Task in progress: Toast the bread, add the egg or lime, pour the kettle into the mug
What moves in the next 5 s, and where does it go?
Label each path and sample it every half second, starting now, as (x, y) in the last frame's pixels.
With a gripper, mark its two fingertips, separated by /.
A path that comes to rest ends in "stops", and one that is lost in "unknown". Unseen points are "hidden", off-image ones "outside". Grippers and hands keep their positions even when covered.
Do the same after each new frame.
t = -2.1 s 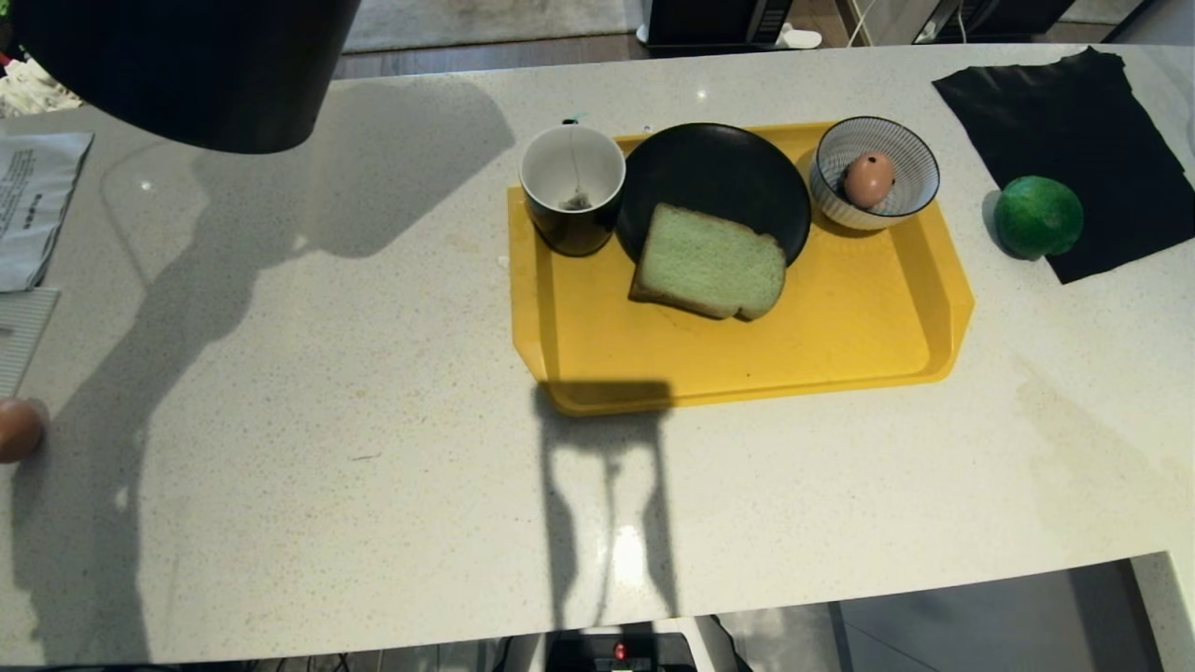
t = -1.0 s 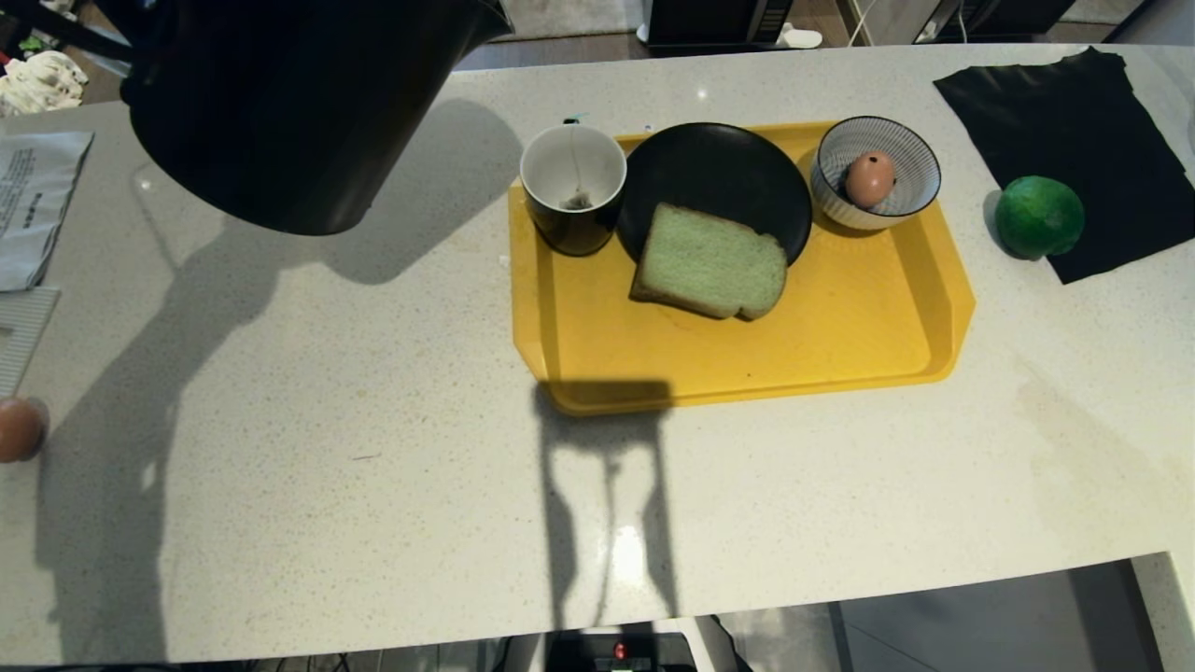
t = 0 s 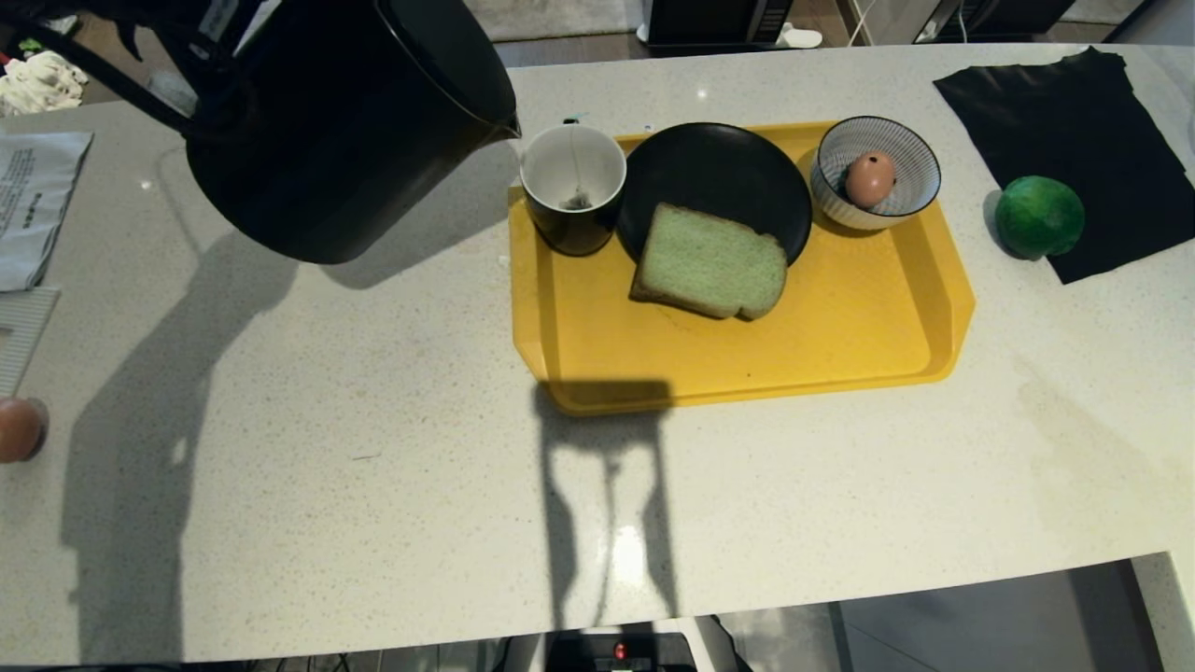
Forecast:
black electric kettle: (340, 101) (346, 104) (353, 93) (368, 79) (385, 77) (395, 77) (396, 78) (399, 78) (404, 81) (408, 87) (410, 98)

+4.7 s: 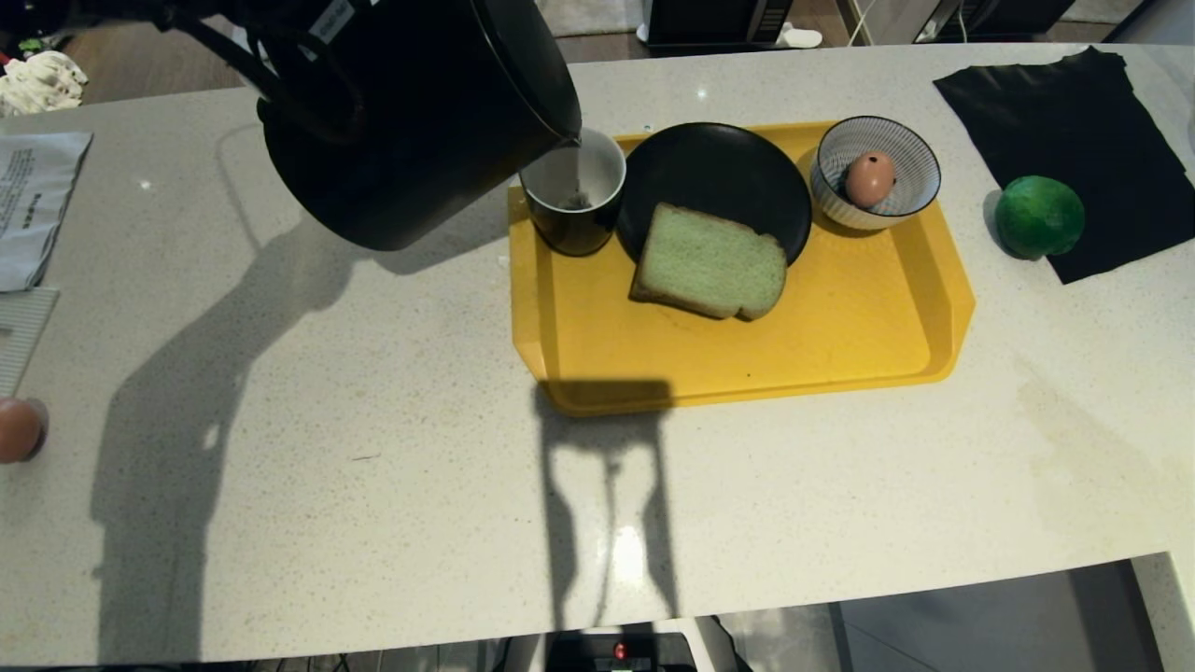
black electric kettle: (409, 90) (411, 102) (403, 103) (392, 107) (388, 110) (387, 113) (386, 116) (388, 116) (388, 112) (369, 98) (328, 77)
robot's left gripper: outside outside outside outside outside outside outside outside/(342, 0) outside/(340, 0) outside outside

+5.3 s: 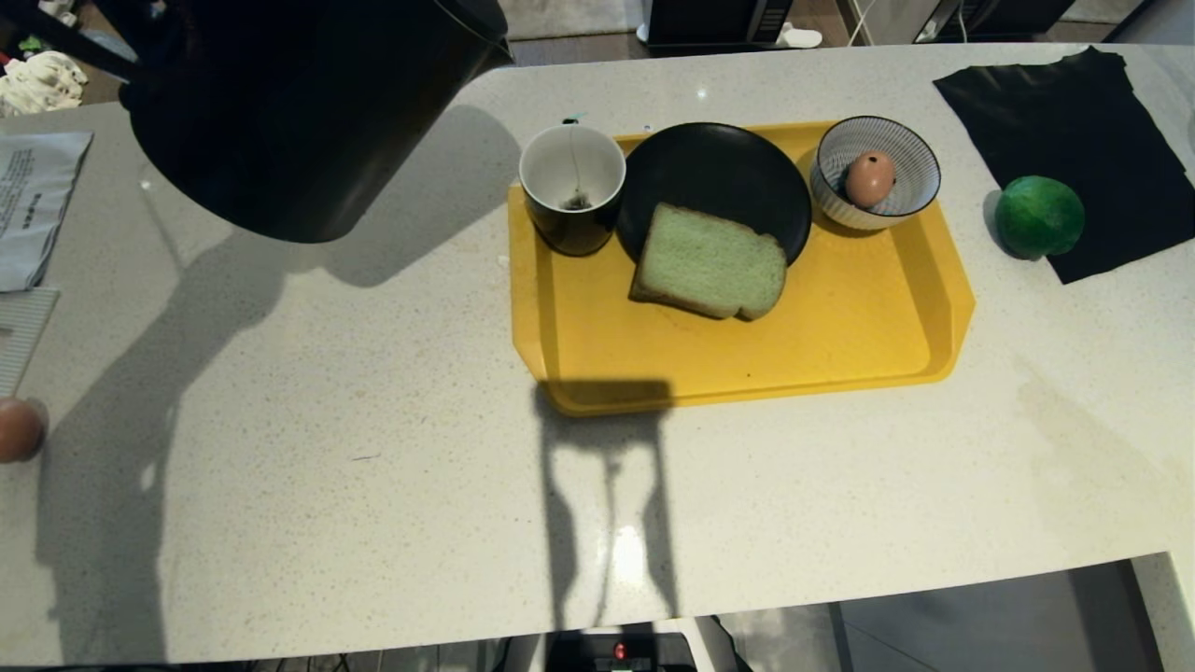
black electric kettle: (299, 67) (237, 70) (207, 80) (215, 58) (228, 28) (226, 22) (243, 29) (280, 56) (305, 75) (319, 83) (327, 86)
robot's left gripper: outside outside outside outside outside outside outside (134, 30)/(166, 17) (179, 70)/(209, 60) (203, 80)/(232, 72) (205, 76)/(235, 68)

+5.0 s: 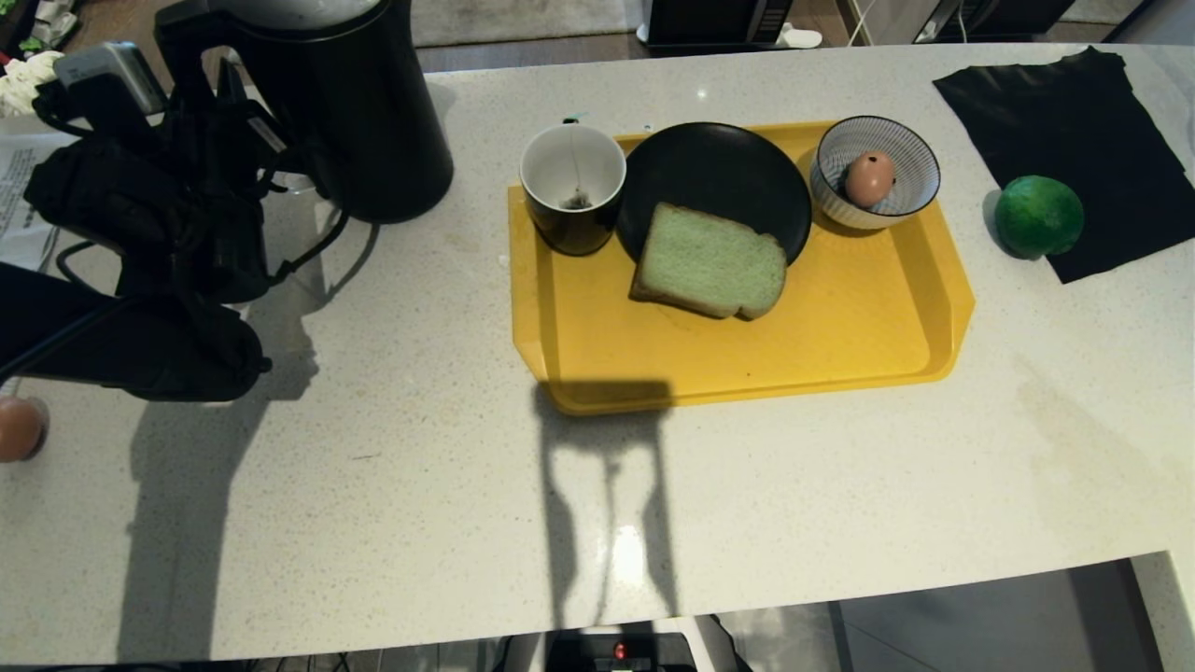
robot's left gripper: (205, 76)/(235, 68) (203, 103)/(255, 91) (192, 138)/(283, 119) (176, 190)/(289, 173) (93, 168)/(239, 156) (36, 106)/(167, 99) (65, 60)/(69, 60) outside outside outside outside

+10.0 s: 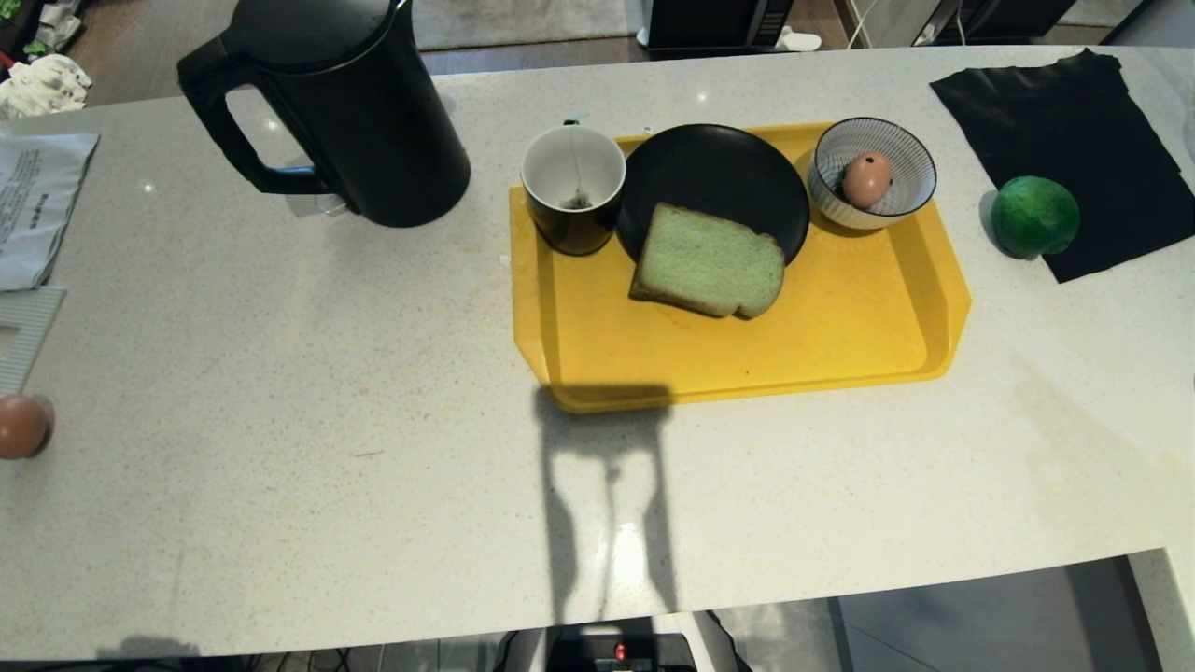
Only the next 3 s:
black electric kettle: (340, 97) (340, 97) (344, 103) (379, 145) (387, 157) (394, 166) (400, 174)

